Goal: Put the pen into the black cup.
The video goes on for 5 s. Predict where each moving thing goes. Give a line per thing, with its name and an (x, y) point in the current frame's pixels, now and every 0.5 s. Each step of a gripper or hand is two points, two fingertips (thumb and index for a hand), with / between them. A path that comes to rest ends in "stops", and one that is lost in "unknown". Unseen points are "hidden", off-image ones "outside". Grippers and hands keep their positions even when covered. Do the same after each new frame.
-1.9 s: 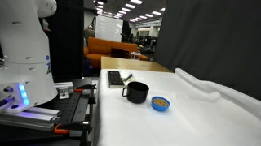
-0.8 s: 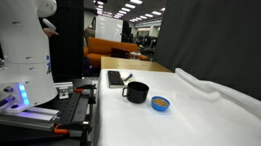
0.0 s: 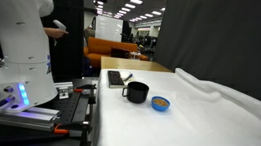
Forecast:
human hand: (63, 30)/(69, 33) (52, 31)/(57, 35) (57, 32)/(63, 36) (64, 33)/(69, 37) (65, 34)/(71, 38) (67, 36)/(72, 39) (68, 36)/(74, 39) (65, 34)/(71, 38) (59, 34)/(65, 37) (59, 35)/(65, 39) (64, 36)/(71, 40)
gripper: outside outside outside/(136, 2) (145, 8)/(130, 10) (142, 10)/(128, 12) (142, 10)/(128, 12) (144, 17)/(130, 19) (139, 22)/(126, 23) (140, 22)/(126, 22) (140, 22)/(127, 22) (142, 25)/(129, 25)

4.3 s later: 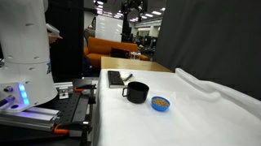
human hand: (56, 34)/(62, 38) (62, 36)/(68, 39) (67, 37)/(73, 41) (59, 32)/(66, 35) (57, 35)/(63, 38) (64, 37)/(70, 40) (65, 39)/(71, 42) (64, 39)/(70, 42) (62, 33)/(69, 36) (61, 28)/(67, 31) (64, 39)/(70, 42)
gripper: (140, 22)/(126, 22) (142, 23)/(129, 23) (141, 27)/(128, 27) (141, 27)/(129, 27) (141, 27)/(129, 27) (144, 27)/(132, 27) (145, 31)/(133, 31) (144, 35)/(132, 35) (143, 35)/(132, 35) (144, 32)/(133, 32) (144, 39)/(133, 39)

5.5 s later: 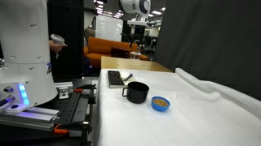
human hand: (62, 43)/(68, 45) (58, 36)/(64, 39) (60, 40)/(66, 43) (61, 48)/(66, 52) (56, 51)/(62, 54) (55, 43)/(61, 47) (55, 34)/(61, 37) (55, 40)/(61, 44) (53, 41)/(59, 45) stops
gripper: (142, 49)/(131, 48) (141, 51)/(130, 49) (141, 51)/(131, 49) (143, 58)/(133, 56) (139, 66)/(130, 62) (138, 67)/(129, 63) (138, 67)/(129, 63) (137, 70)/(128, 66) (133, 75)/(124, 71) stops

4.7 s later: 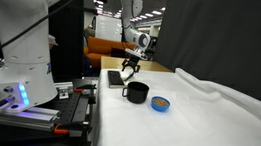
gripper: (132, 76)/(123, 72) (132, 76)/(123, 72) (132, 76)/(123, 72) (134, 77)/(125, 73) (133, 77)/(124, 73) (133, 77)/(124, 73) (132, 78)/(123, 74) (131, 79)/(122, 75) (131, 79)/(122, 75) (130, 79)/(122, 76) (129, 79)/(125, 77)

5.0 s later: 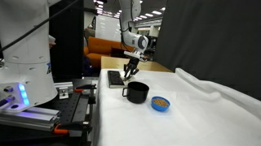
blue-capped pen: (128, 77) (127, 77) (128, 77) (130, 75) (135, 71) (141, 71) (146, 71) (148, 71) (147, 71) (145, 71) (144, 71)
human hand: (52, 41)/(56, 44) (52, 41)/(56, 44) (55, 38)/(60, 41) (58, 35)/(63, 38) (58, 34)/(64, 36) (57, 34)/(62, 37) (54, 35)/(59, 38) (54, 35)/(59, 38) (56, 35)/(61, 38) (58, 36)/(63, 39) (59, 37)/(64, 40)
gripper: (129, 79)/(125, 77) (128, 78)/(126, 78) (128, 78)/(127, 78) (132, 75)/(130, 75) (136, 71)/(134, 71) (142, 71)/(140, 71) (148, 73)/(146, 72) (148, 72)/(146, 71) (147, 72)/(146, 71) (145, 72)/(143, 71) (144, 72)/(143, 71)

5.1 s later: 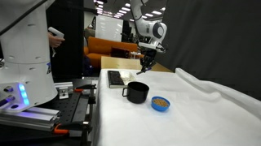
blue-capped pen: (144, 71) (147, 72) (150, 72) (153, 73) (151, 72) (148, 71) (147, 71) (149, 72) (151, 74) stops
human hand: (60, 37)/(65, 40) (55, 36)/(60, 39) (51, 36)/(55, 39) (47, 35)/(51, 38) (49, 34)/(54, 37) (52, 33)/(56, 36) (53, 32)/(58, 35) (49, 33)/(54, 36) (46, 34)/(50, 37) (52, 36)/(56, 39) (58, 38)/(62, 41)
gripper: (144, 72)/(142, 72) (148, 73)/(147, 72) (152, 74)/(151, 73) (153, 74)/(152, 74) (153, 74)/(152, 74) (145, 71)/(143, 70) (147, 72)/(146, 71) (153, 74)/(151, 74) (150, 75)/(149, 74) stops

